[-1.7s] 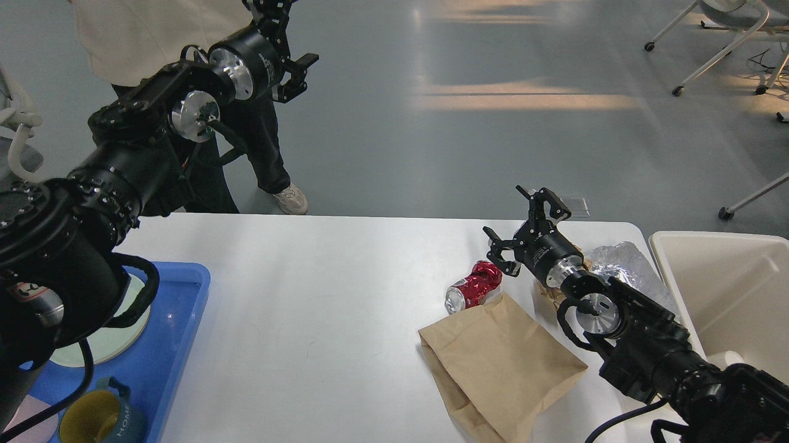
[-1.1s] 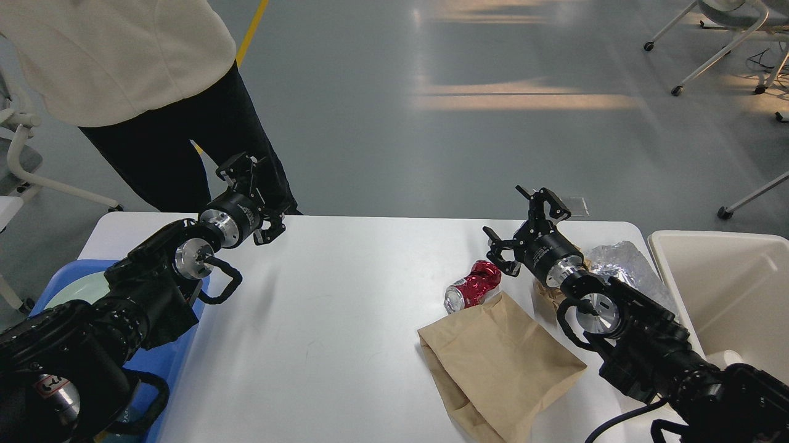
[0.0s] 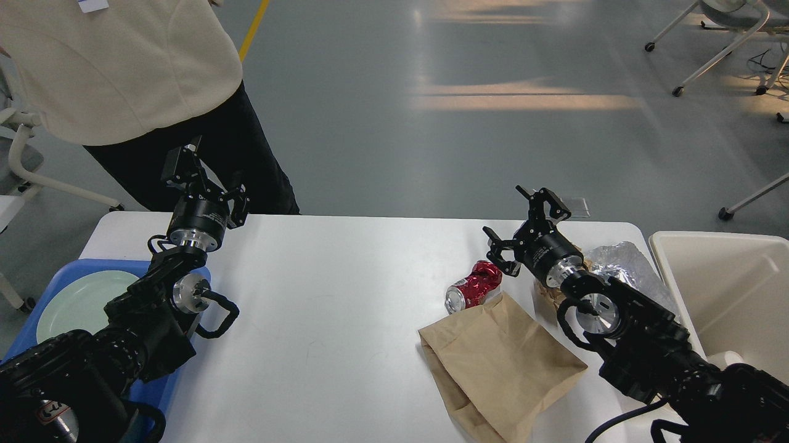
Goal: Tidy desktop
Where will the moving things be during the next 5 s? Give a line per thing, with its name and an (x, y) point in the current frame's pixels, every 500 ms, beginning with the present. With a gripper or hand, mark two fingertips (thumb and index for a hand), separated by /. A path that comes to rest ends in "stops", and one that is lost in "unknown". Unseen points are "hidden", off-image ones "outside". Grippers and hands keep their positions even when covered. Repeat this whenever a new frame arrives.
hand on the left: outside outside (106, 60)/(104, 69) (285, 68)/(276, 79) (361, 105)/(351, 114) outside outside outside outside outside outside
robot's right gripper: (512, 185)/(483, 223) (512, 185)/(483, 223) (512, 185)/(483, 223) (506, 181)/(475, 218) (574, 160)/(533, 192) (573, 176)/(533, 208) (566, 189)/(527, 220) (571, 152)/(530, 184) (639, 22)/(598, 73) outside outside

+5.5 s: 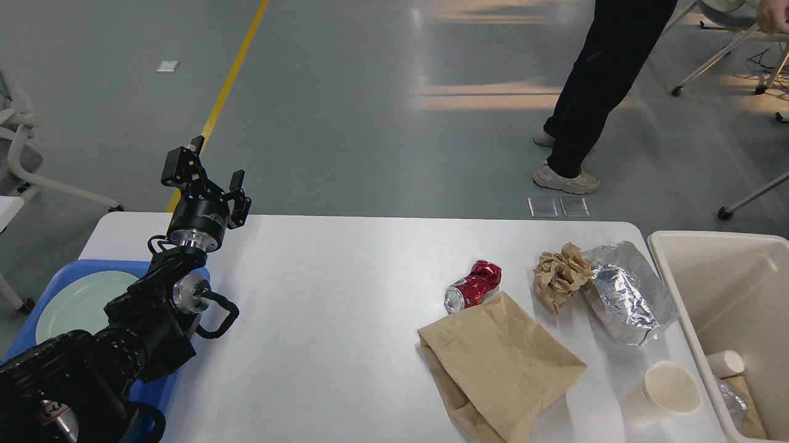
crumpled brown paper ball: (563, 277) (563, 277) (563, 277) (563, 277) (557, 278) (546, 276) (547, 257) (568, 207) (719, 113) (740, 193) (762, 274)
hand on the left: (782, 27)/(772, 32) (709, 34)/(700, 47) outside outside outside outside outside outside outside outside outside
robot's right gripper: outside (615, 149)/(676, 147) (584, 237)/(635, 237) (565, 247)/(611, 254) (534, 269)/(577, 278) (548, 275)/(548, 275) (547, 268)/(547, 268) (597, 176)/(597, 176) (770, 90)/(770, 90) outside outside

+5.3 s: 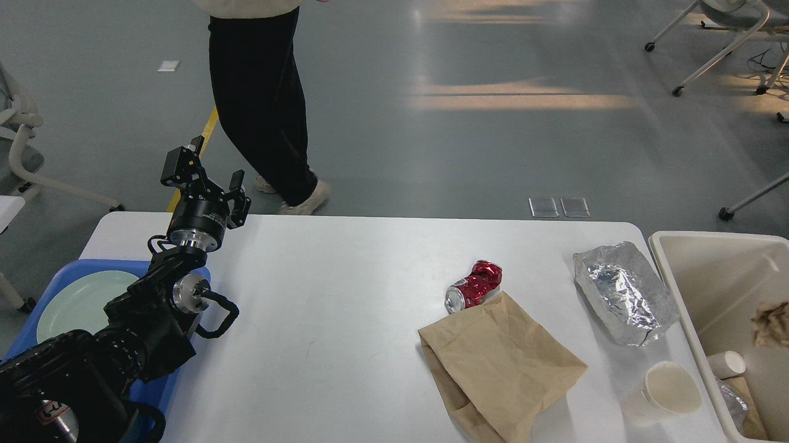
aluminium foil tray: (626, 293) (626, 293) (626, 293) (626, 293) (626, 293) (626, 293) (626, 293) (626, 293) (626, 293) (622, 290) (632, 259)
hand on the right: outside (255, 12)/(266, 15) (221, 11)/(234, 14) (184, 13)/(198, 16) outside outside outside outside outside outside outside
robot's right gripper: outside outside (765, 156)/outside (655, 97)/(714, 107) (576, 181)/(628, 185) (550, 246)/(596, 253) (539, 269)/(584, 277) (555, 275)/(601, 279) (577, 299)/(612, 302) (589, 309)/(589, 309) (590, 253)/(590, 253)

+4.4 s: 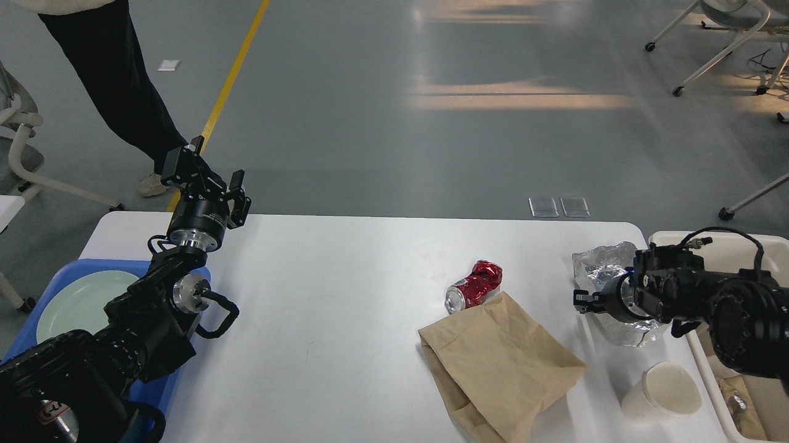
aluminium foil tray: (623, 293) (618, 278) (693, 174) hidden hidden (722, 361) (718, 363) stops
robot's right gripper: (590, 311)/(590, 311) (583, 277)/(583, 277) (663, 159)/(663, 159) outside outside outside (769, 226)/outside (742, 143)/outside (622, 117)/(681, 130) (494, 193)/(541, 204) (490, 249)/(530, 265)

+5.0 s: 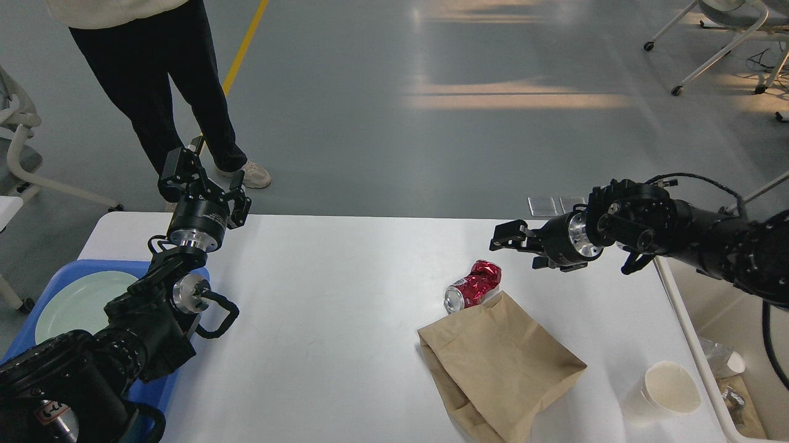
crushed red soda can: (473, 287) (473, 287) (473, 287) (473, 287) (473, 287) (472, 287) (467, 286) (464, 285) (467, 285) (481, 269) (514, 223)
flat brown paper bag: (499, 367) (499, 367) (499, 367) (499, 367) (499, 367) (498, 368) (491, 375) (487, 379) stops
robot's right gripper: (489, 250)/(528, 266) (466, 246)/(501, 266) (457, 257)/(491, 277) (465, 268)/(500, 287) (470, 262)/(504, 281) (455, 269)/(488, 287) (446, 276)/(478, 293) (438, 286)/(469, 301) (446, 301)/(446, 301) (444, 289)/(444, 289) (497, 240)/(497, 240)

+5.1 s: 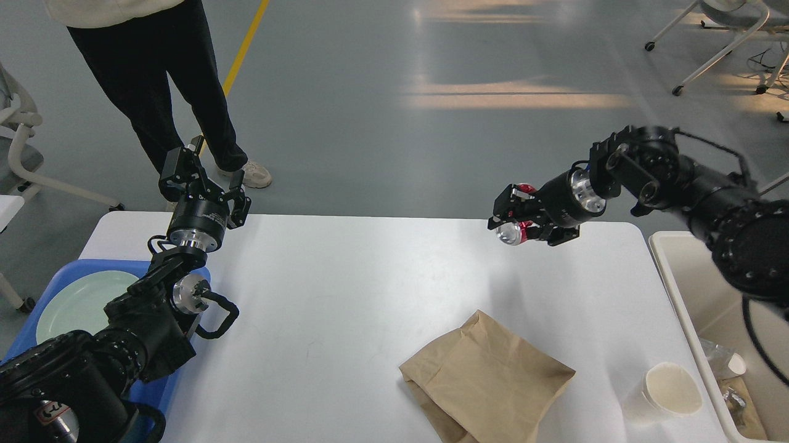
crushed red soda can: (519, 215) (654, 121) (784, 113) hidden hidden hidden hidden hidden hidden hidden hidden
robot's right gripper: (512, 220)/(512, 220) (654, 94)/(654, 94) outside outside (766, 272)/outside (754, 280)/outside (764, 258)/outside outside (756, 269)/outside (688, 299)/(756, 316) (641, 355)/(702, 380)

